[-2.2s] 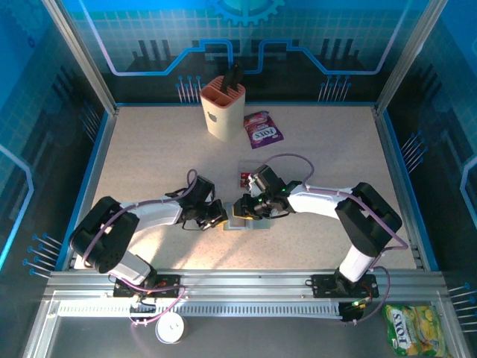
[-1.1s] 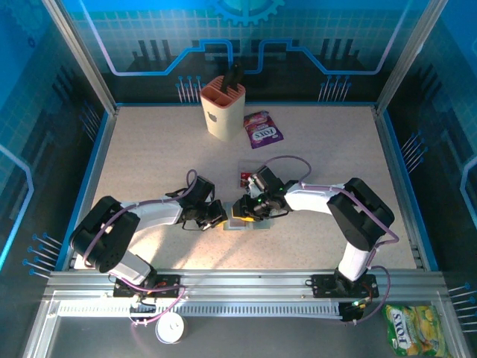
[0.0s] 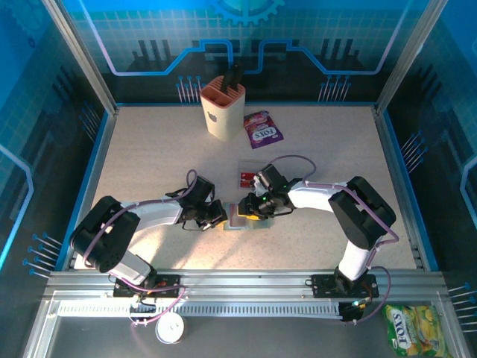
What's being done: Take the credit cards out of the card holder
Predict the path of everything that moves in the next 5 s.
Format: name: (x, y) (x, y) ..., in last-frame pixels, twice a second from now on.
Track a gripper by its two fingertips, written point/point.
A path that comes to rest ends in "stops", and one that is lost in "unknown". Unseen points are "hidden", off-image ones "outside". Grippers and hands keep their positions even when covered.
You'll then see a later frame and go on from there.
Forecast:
robot's left gripper: (225, 221)/(226, 220) (224, 221)/(226, 220) (227, 213)/(231, 210) (232, 214)/(236, 212) (234, 214)/(237, 211) (236, 213)/(238, 211) (240, 206)/(243, 204) (250, 206)/(253, 204) (257, 206)/(260, 204) (255, 209)/(258, 207) (241, 213)/(244, 210)
robot's right gripper: (240, 214)/(248, 216) (241, 215)/(249, 217) (241, 215)/(249, 217) (241, 215)/(248, 217) (241, 215)/(248, 217) (242, 215)/(249, 217) (251, 205)/(258, 208) (260, 208)/(267, 211) (263, 208)/(270, 212) (263, 208)/(269, 212) (248, 209)/(255, 212)

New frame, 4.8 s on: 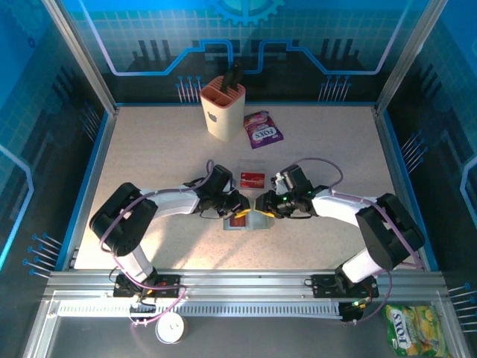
robot's left gripper: (246, 212)/(250, 210) (233, 215)/(236, 212) (234, 213)/(236, 212) (231, 214)/(232, 213) (230, 215)/(230, 214) stops
robot's right gripper: (255, 208)/(262, 211) (241, 212)/(248, 214) (240, 212)/(247, 214) (237, 210)/(244, 212) (238, 210)/(244, 212) (239, 211)/(245, 213) (239, 212)/(246, 214) (240, 213)/(247, 214) (242, 213)/(249, 214) (243, 213)/(251, 215) (246, 212)/(253, 214)

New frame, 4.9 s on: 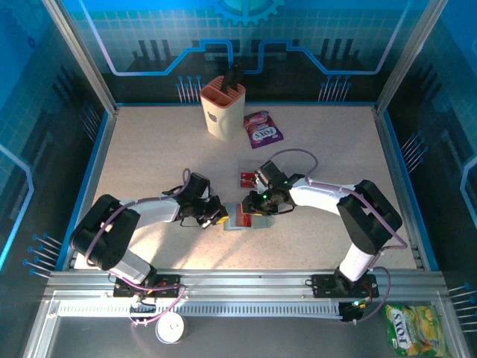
robot's left gripper: (227, 217)/(227, 217) (237, 215)/(237, 214) (233, 218)/(233, 218) (231, 217)/(231, 217) (228, 215)/(228, 215) (227, 218)/(227, 218) (227, 218)/(227, 218) (227, 218)/(227, 218) stops
robot's right gripper: (245, 211)/(252, 213) (249, 217)/(257, 218) (246, 214)/(253, 216) (241, 211)/(248, 213) (240, 211)/(247, 213) (238, 213)/(245, 214) (236, 212)/(243, 214) (234, 212)/(241, 213) (236, 210)/(243, 212) (241, 212)/(249, 214) (241, 214)/(248, 216)

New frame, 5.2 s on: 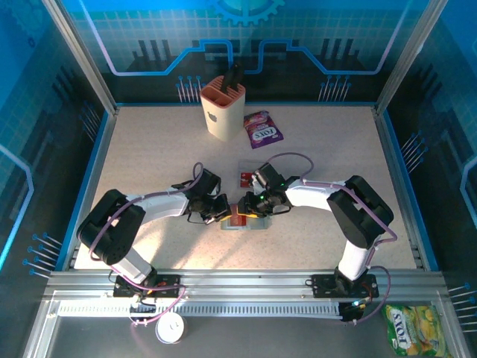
red credit card: (238, 216) (238, 215) (241, 214) (244, 213) (250, 203) (256, 194) (260, 182) (253, 170) (252, 173) (251, 177) (251, 177)
robot's left gripper: (230, 216)/(230, 216) (230, 216)/(230, 216) (230, 216)/(230, 216) (230, 216)/(230, 215) (230, 216)/(231, 215) (230, 215)/(231, 214) (228, 212)/(229, 212) (222, 213)/(224, 212) (219, 214)/(221, 213) stops
robot's right gripper: (239, 213)/(247, 214) (240, 213)/(245, 215) (243, 213)/(245, 214) (248, 213)/(250, 213) (254, 210)/(255, 210) (260, 190)/(260, 190) (262, 181)/(262, 181) (254, 166)/(254, 166) (255, 172)/(255, 172) (257, 173)/(258, 170) (251, 178)/(254, 174)

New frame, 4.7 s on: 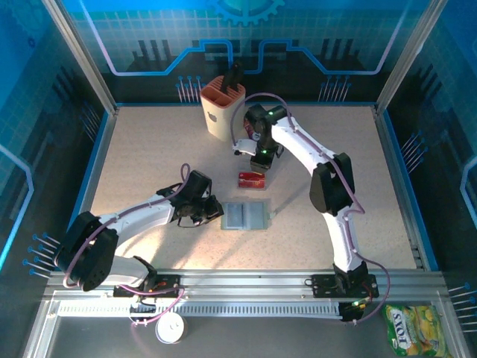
robot's right gripper: (257, 172)/(259, 168) (243, 186)/(247, 182) (240, 201)/(246, 199) (235, 203)/(241, 203) (234, 207)/(239, 207) (233, 212)/(239, 213) (235, 214)/(241, 215) stops

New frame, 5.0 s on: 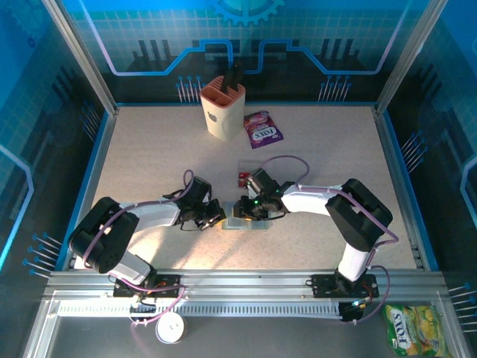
robot's left gripper: (224, 220)/(225, 219) (224, 220)/(225, 219) (224, 220)/(225, 219) (222, 217)/(225, 215) (233, 217)/(236, 214) (233, 217)/(237, 213) (231, 216)/(236, 212) (233, 216)/(237, 213) (236, 214)/(240, 212) (238, 211)/(241, 209) (248, 206)/(251, 204)
robot's right gripper: (236, 216)/(242, 217) (238, 215)/(245, 216) (241, 215)/(247, 217) (241, 215)/(247, 217) (241, 216)/(247, 217) (241, 215)/(247, 217) (241, 216)/(247, 217) (243, 216)/(247, 217) (243, 216)/(246, 217) (243, 215)/(247, 217) (256, 201)/(260, 203)

